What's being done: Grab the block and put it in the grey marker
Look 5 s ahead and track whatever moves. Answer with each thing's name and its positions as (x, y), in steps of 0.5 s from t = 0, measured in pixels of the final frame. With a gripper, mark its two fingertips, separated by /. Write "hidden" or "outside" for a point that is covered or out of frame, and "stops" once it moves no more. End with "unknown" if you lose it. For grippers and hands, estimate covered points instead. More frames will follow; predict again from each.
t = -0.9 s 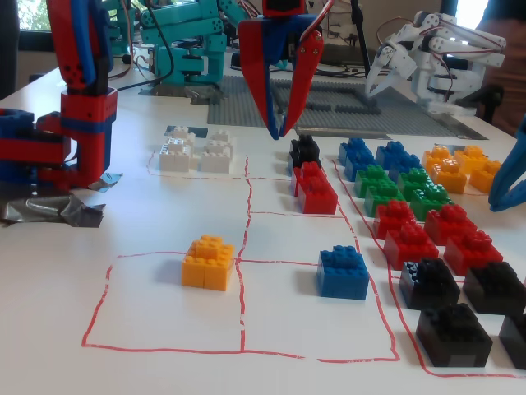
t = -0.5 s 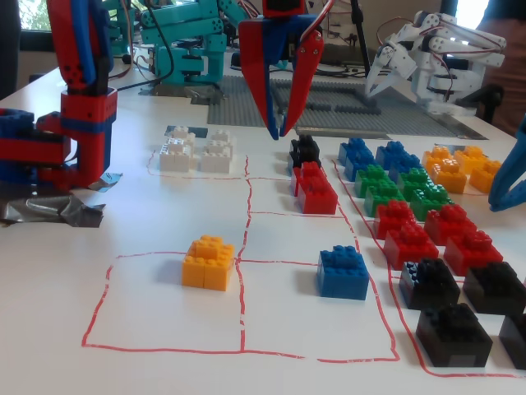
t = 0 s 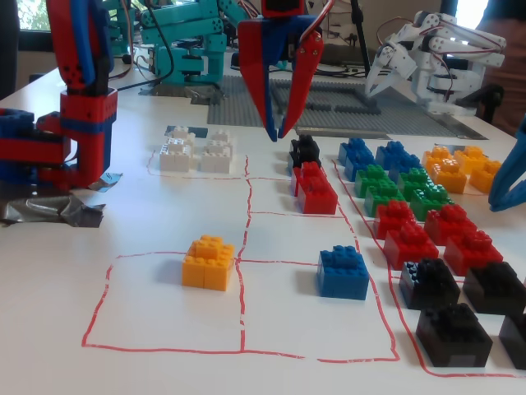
orange block: (208, 263) (208, 263) (208, 263) (208, 263) (208, 263) (208, 263) (208, 263) (211, 249) (214, 234) (222, 209) (250, 144)
left gripper: (274, 142)/(280, 138) (246, 135)/(253, 131) (196, 167)/(239, 172) (159, 197)/(232, 209) (167, 221)/(248, 234) (172, 244)/(251, 260) (183, 253)/(258, 268) (187, 239)/(253, 253) (191, 225)/(249, 238) (200, 202)/(248, 212) (227, 144)/(265, 144)

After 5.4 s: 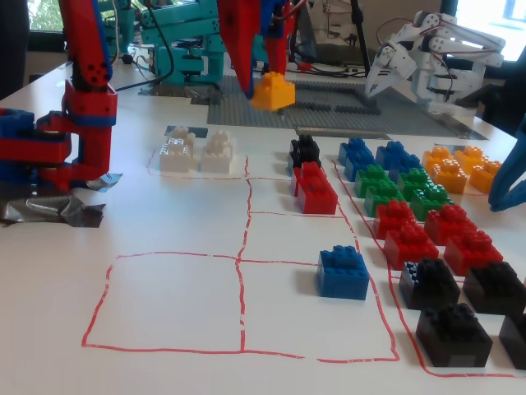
orange block: (272, 92) (230, 82) (203, 87) (190, 103) (187, 112) (188, 117) (190, 122) stops
left gripper: (249, 98)/(279, 89) (210, 85)/(231, 77) (185, 92)/(202, 82) (174, 108)/(189, 96) (171, 117)/(185, 105) (172, 122)/(186, 110) (172, 127)/(187, 114) (172, 128)/(190, 110) (170, 105)/(187, 92) (199, 77)/(215, 69) (228, 49)/(243, 45)

